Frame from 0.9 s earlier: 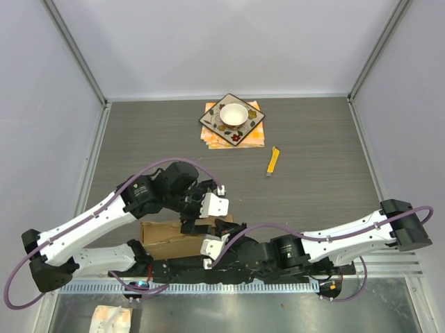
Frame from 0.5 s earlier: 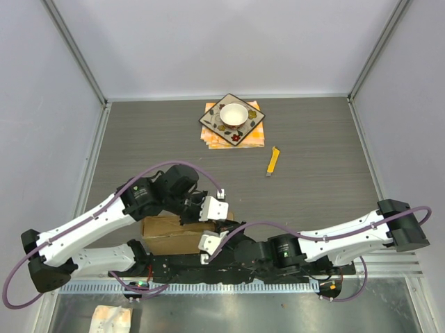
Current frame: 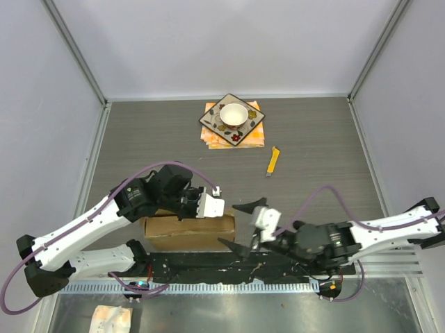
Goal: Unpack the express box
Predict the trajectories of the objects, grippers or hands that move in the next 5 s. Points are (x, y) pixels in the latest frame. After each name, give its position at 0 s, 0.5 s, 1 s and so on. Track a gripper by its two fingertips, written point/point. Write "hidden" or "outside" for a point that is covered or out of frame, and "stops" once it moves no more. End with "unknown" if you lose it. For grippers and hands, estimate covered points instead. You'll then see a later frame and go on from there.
brown cardboard box: (188, 230) (186, 222) (199, 212) (204, 218) (198, 216) (204, 208) (207, 204) (207, 203) (208, 201) stops
pale green oblong case: hidden hidden (203, 204) (210, 210) (205, 203) (212, 202) hidden hidden (220, 205) (243, 200) (289, 198)
robot's left gripper: (208, 211)/(208, 211) (203, 202)/(203, 202) (212, 169)/(212, 170) (218, 182)/(218, 182) (212, 186)/(213, 188) (215, 169)/(215, 170) (223, 158)/(223, 159) (221, 162)/(220, 162) (216, 162)/(216, 162) (208, 155)/(208, 156) (213, 133)/(213, 134)
robot's right gripper: (218, 237)/(231, 206) (233, 240)/(247, 212) (243, 223)/(256, 207) (222, 229)/(234, 205) (210, 233)/(210, 207) (205, 224)/(204, 199) (204, 218)/(204, 194) (203, 213)/(205, 195) (208, 216)/(210, 201) (234, 199)/(244, 184) (276, 183)/(293, 178)

